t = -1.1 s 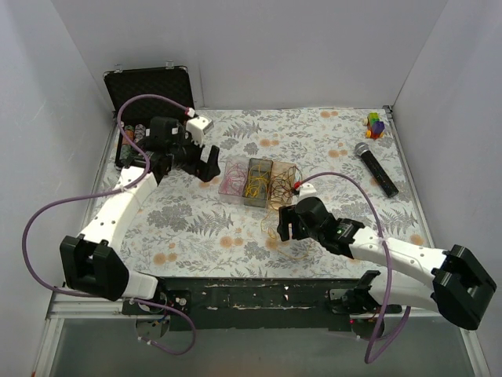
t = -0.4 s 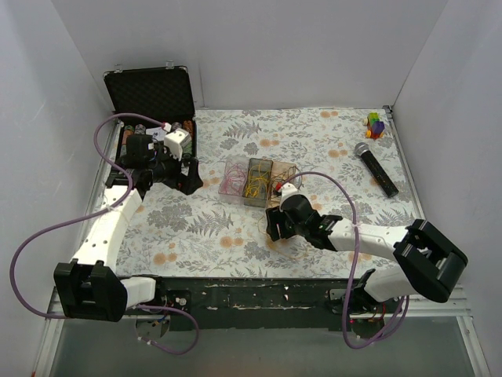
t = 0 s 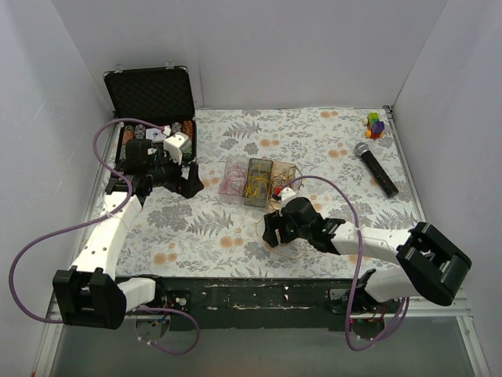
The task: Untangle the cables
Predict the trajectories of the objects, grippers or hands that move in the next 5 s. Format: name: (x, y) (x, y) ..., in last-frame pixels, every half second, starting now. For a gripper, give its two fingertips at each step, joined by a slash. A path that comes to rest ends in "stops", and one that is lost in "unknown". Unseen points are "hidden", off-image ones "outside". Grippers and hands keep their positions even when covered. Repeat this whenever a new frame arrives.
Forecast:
thin yellow cable: (279, 239) (276, 241) (278, 240) (260, 193) (255, 174) (252, 171) (254, 182) (256, 184) (257, 187) stops
robot's left gripper: (182, 173)/(204, 186) (182, 173)/(203, 186) (180, 174)/(201, 187) (180, 173)/(200, 185) (177, 171)/(196, 181) stops
robot's right gripper: (263, 236)/(278, 228) (257, 241)/(270, 232) (267, 235)/(267, 235) (241, 175)/(241, 175) (242, 142)/(242, 142) (231, 147)/(231, 147) (241, 167)/(241, 167) (254, 167)/(254, 167) (253, 173)/(253, 173) (253, 176)/(253, 176) (249, 178)/(257, 177)

